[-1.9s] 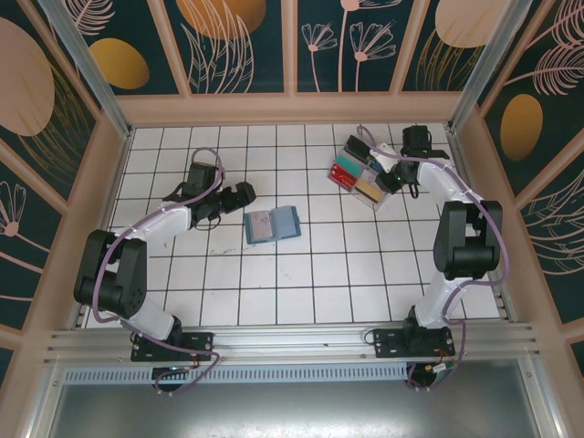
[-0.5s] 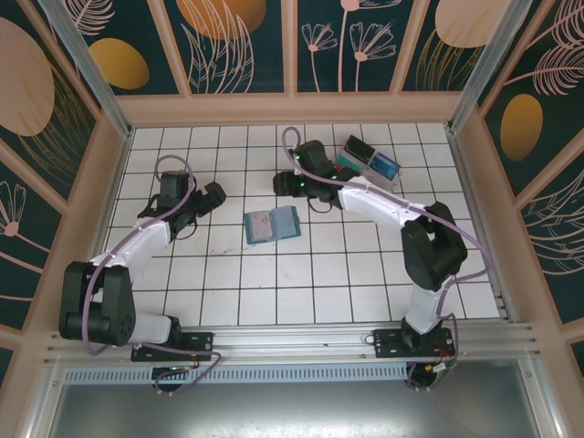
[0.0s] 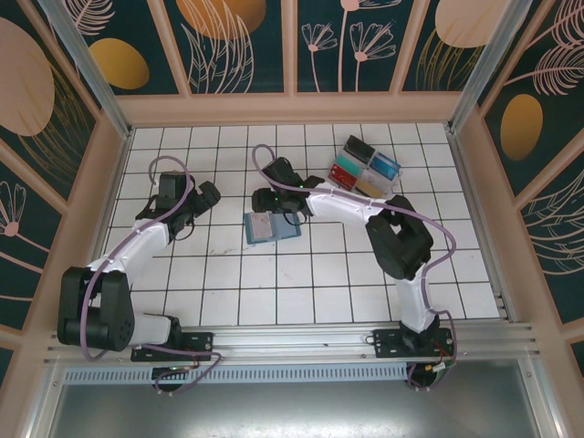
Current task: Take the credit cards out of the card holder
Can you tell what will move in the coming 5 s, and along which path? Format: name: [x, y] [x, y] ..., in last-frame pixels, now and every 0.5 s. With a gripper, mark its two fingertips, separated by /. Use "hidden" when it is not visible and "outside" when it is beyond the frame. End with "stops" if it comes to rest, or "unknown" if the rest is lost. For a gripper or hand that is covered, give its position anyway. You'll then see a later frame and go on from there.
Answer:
pale pink card: [261, 224] [261, 224] [261, 224] [261, 224] [261, 224] [261, 224] [261, 224] [261, 223] [262, 223] [269, 224] [277, 221]
robot's left gripper: [187, 208]/[212, 190] [189, 205]/[212, 186] [202, 209]/[223, 192] [211, 211]/[228, 197] [236, 220]/[245, 213] [250, 223]/[253, 222] [252, 224]/[254, 222] [252, 223]/[254, 222] [252, 222]/[254, 221] [251, 222]/[254, 220] [250, 216]/[259, 211]
robot's right gripper: [255, 202]/[274, 200] [259, 205]/[279, 202] [257, 218]/[270, 215] [263, 214]/[270, 214] [265, 218]/[271, 219] [264, 219]/[269, 219] [265, 219]/[269, 220] [267, 219]/[271, 219] [267, 218]/[268, 218] [277, 218]/[277, 218] [286, 215]/[286, 215]

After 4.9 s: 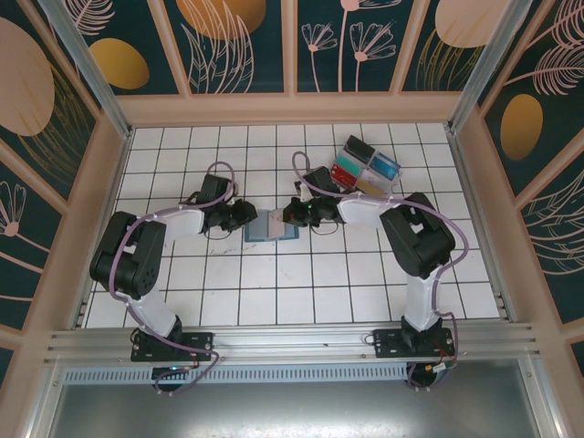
pale pink card: [276, 224] [277, 210] [278, 195] [277, 187] [287, 181] [319, 165] [346, 154] [365, 156] [373, 168] [375, 177] [376, 179]
robot's left gripper: [251, 216]/[257, 213] [254, 203]/[269, 193] [268, 188]/[274, 180] [273, 176]/[273, 175] [271, 175]/[271, 175] [245, 190]/[260, 180] [202, 207]/[229, 194] [202, 213]/[229, 200] [205, 215]/[232, 203] stops
robot's right gripper: [282, 217]/[282, 217] [294, 203]/[295, 203] [294, 185]/[294, 185] [286, 182]/[286, 182] [280, 181]/[281, 182] [300, 163]/[300, 163] [353, 144]/[354, 144] [367, 154]/[368, 153] [372, 165]/[373, 165] [374, 178]/[374, 178] [371, 176]/[374, 173]

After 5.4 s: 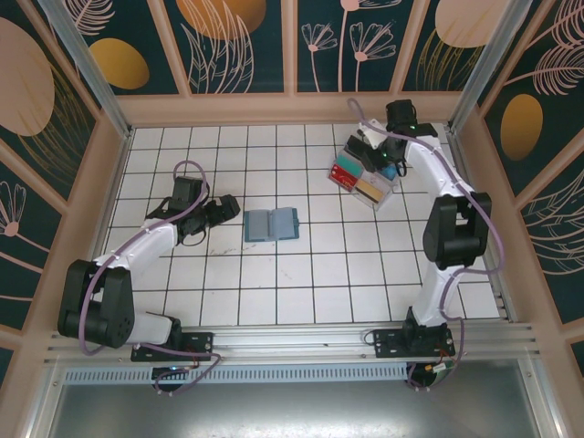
robot's left gripper: [208, 218]/[234, 205] [204, 217]/[230, 203] [203, 218]/[227, 203] [212, 216]/[234, 203] [237, 218]/[248, 211] [255, 229]/[264, 223] [267, 224]/[274, 218] [290, 217]/[297, 212] [255, 209]/[258, 207] [245, 218]/[250, 214] [251, 223]/[257, 218]
robot's right gripper: [365, 160]/[373, 153] [316, 167]/[331, 165] [259, 213]/[277, 209] [264, 220]/[280, 216] [269, 219]/[280, 216] [270, 218]/[280, 216] [277, 214]/[289, 213] [301, 183]/[314, 186] [269, 197]/[280, 199] [262, 222]/[279, 219] [271, 220]/[281, 219]

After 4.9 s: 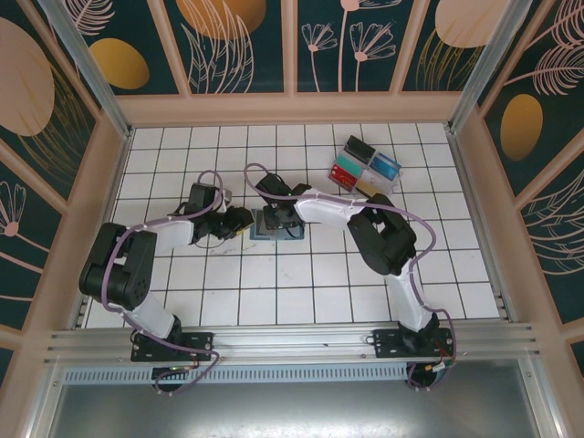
blue card holder: [277, 224] [278, 224] [280, 224] [289, 221] stops
black card: [267, 223] [268, 223] [270, 222] [279, 219] [281, 218] [281, 218] [281, 218] [282, 219] [282, 219] [287, 218] [296, 215]
robot's left gripper: [249, 224]/[255, 219] [259, 228]/[265, 223] [266, 225]/[271, 220] [287, 216]/[293, 211] [293, 214]/[298, 210] [269, 210]/[272, 208] stops
robot's right gripper: [270, 220]/[281, 218] [273, 220]/[281, 219] [278, 218]/[286, 218] [292, 186]/[301, 189] [294, 190]/[302, 192] [284, 206]/[290, 208] [286, 214]/[290, 216] [286, 217]/[290, 218] [288, 218]/[288, 218] [296, 220]/[297, 220] [306, 215]/[306, 215]

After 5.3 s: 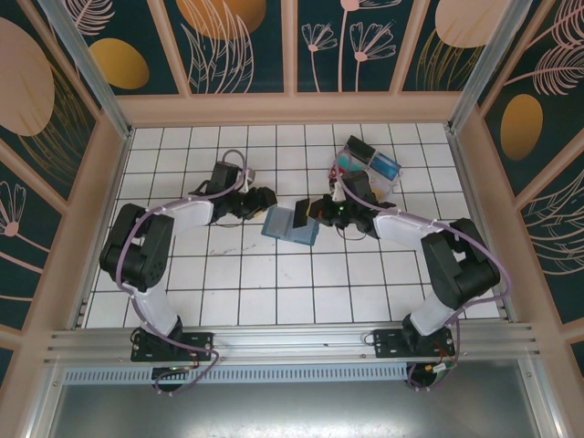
black card: [301, 213] [295, 202] [290, 191] [284, 180] [316, 161] [348, 142] [363, 132] [365, 128] [364, 130] [361, 141] [360, 146]
robot's left gripper: [268, 206]/[278, 199] [278, 190]/[286, 182] [283, 179]/[283, 178] [279, 173]/[279, 172] [259, 178]/[272, 165] [226, 197]/[251, 185] [237, 205]/[260, 193] stops
robot's right gripper: [307, 210]/[307, 210] [301, 189]/[301, 189] [298, 186]/[298, 186] [290, 185]/[291, 186] [310, 163]/[310, 163] [358, 133]/[358, 133] [370, 133]/[370, 133] [372, 136]/[373, 136] [371, 127]/[371, 126] [368, 144]/[368, 144] [368, 148]/[371, 146]

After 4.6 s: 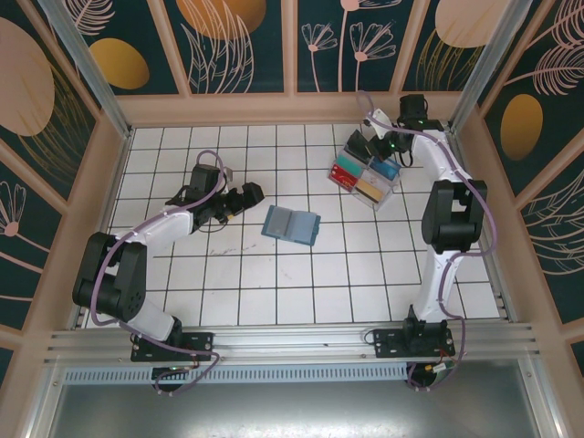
robot's left gripper: [241, 207]/[263, 194] [241, 207]/[263, 194] [234, 206]/[257, 193] [224, 204]/[246, 189] [223, 212]/[244, 197] [229, 214]/[250, 200] [251, 218]/[262, 210] [268, 223]/[277, 218] [271, 221]/[278, 216] [273, 226]/[279, 222] [278, 227]/[285, 223]
robot's right gripper: [368, 145]/[369, 144] [368, 147]/[371, 145] [361, 132]/[372, 126] [292, 185]/[305, 182] [268, 219]/[284, 218] [280, 222]/[295, 222] [288, 223]/[296, 223] stops

